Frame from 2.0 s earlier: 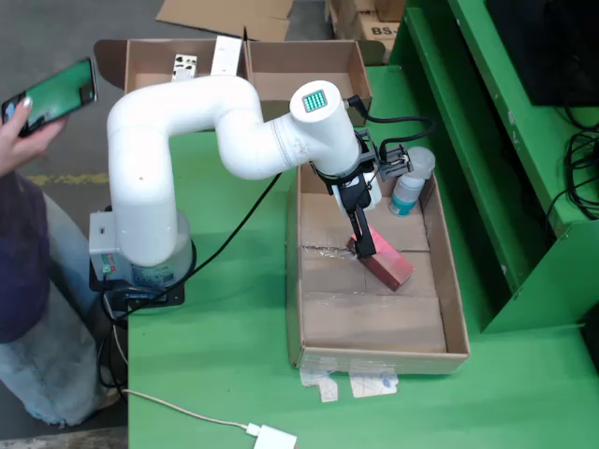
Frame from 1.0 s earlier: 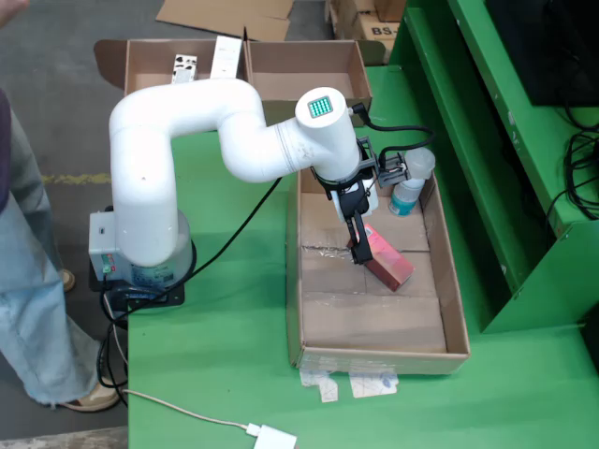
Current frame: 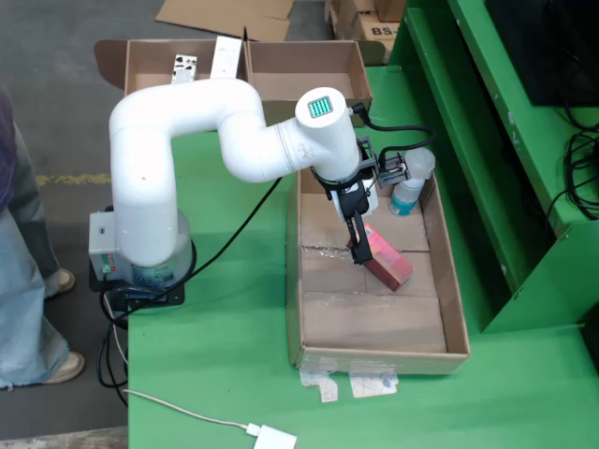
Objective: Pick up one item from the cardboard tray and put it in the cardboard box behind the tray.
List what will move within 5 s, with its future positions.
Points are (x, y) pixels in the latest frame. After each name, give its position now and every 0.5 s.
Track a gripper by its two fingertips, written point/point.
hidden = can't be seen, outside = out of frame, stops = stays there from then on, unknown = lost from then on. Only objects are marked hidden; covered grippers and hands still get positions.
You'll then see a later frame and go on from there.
black robot gripper: (358, 261)/(346, 212) (358, 261)/(346, 212) (367, 258)/(354, 209) (381, 252)/(367, 204) (396, 246)/(380, 199) (395, 243)/(381, 201) (394, 240)/(382, 204) (391, 232)/(384, 211) (389, 225)/(386, 218) stops

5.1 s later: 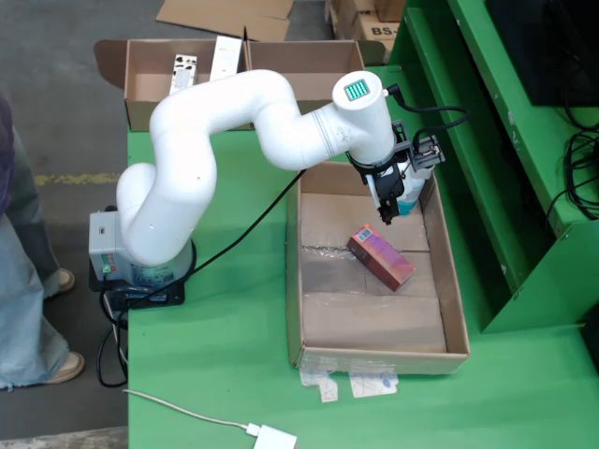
black robot gripper: (388, 224)/(387, 219) (390, 228)/(385, 215) (393, 239)/(382, 206) (396, 246)/(380, 199) (396, 247)/(380, 199) (395, 248)/(380, 199) (394, 247)/(379, 199) (383, 238)/(372, 190) (371, 223)/(366, 177) (365, 227)/(365, 181) (359, 232)/(363, 186)

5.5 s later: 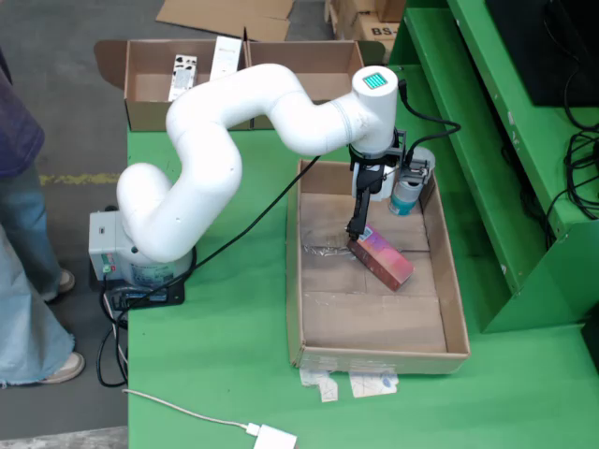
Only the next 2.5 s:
black robot gripper: (353, 237)/(362, 190) (390, 242)/(393, 195) (427, 248)/(423, 199) (411, 233)/(413, 186) (397, 233)/(403, 187) (384, 244)/(393, 198)

